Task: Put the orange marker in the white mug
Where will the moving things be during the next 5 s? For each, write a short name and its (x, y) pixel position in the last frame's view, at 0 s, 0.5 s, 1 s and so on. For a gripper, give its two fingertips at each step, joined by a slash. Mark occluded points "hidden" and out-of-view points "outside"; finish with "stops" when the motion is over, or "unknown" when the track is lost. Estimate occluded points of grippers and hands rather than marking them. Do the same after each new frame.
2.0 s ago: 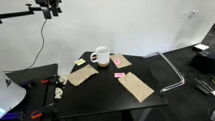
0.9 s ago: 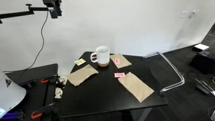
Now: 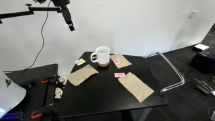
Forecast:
gripper: (74, 30)/(72, 26) (80, 39)/(78, 33) (78, 43)/(78, 38) (82, 48)/(82, 42) (87, 54)/(86, 48) (90, 56)/(89, 50) (92, 56)/(91, 50) (95, 57)/(94, 51) (96, 58)/(95, 52) (98, 58)/(97, 55) (98, 56)/(98, 56)

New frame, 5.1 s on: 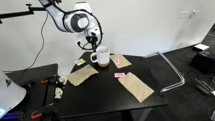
orange marker: (98, 55) (96, 47) (92, 39) (93, 34) (93, 28) (94, 26) (95, 26) (95, 27) (96, 29) (94, 28) (92, 25)
gripper: (98, 55)/(98, 55) (95, 49)/(95, 48) (91, 40)/(91, 39) (90, 30)/(90, 30) (91, 26)/(91, 25) (94, 27)/(94, 26) (94, 27)/(94, 26) (94, 28)/(94, 28) (95, 29)/(94, 29) (94, 29)/(93, 29) (93, 25)/(91, 25)

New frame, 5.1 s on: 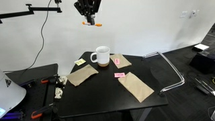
orange marker: (92, 24) (93, 25) (94, 26) (96, 30) (98, 34) (100, 38) (99, 40) (100, 42) (102, 44) (104, 46) (104, 49)
gripper: (93, 24)/(91, 25) (94, 24)/(92, 25) (95, 26)/(93, 26) (98, 29)/(96, 30) (100, 35)/(98, 35) (101, 39)/(99, 39) (101, 41)/(99, 41) (102, 42)/(100, 43) (103, 44)/(101, 44) (105, 46)/(103, 47) (108, 45)/(101, 48)

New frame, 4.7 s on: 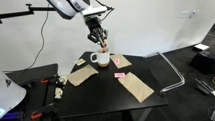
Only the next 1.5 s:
orange marker: (104, 46) (103, 50) (102, 54) (102, 56)
gripper: (105, 46)/(103, 47) (109, 44)/(99, 47) (111, 37)/(97, 42) (110, 18)/(93, 25)

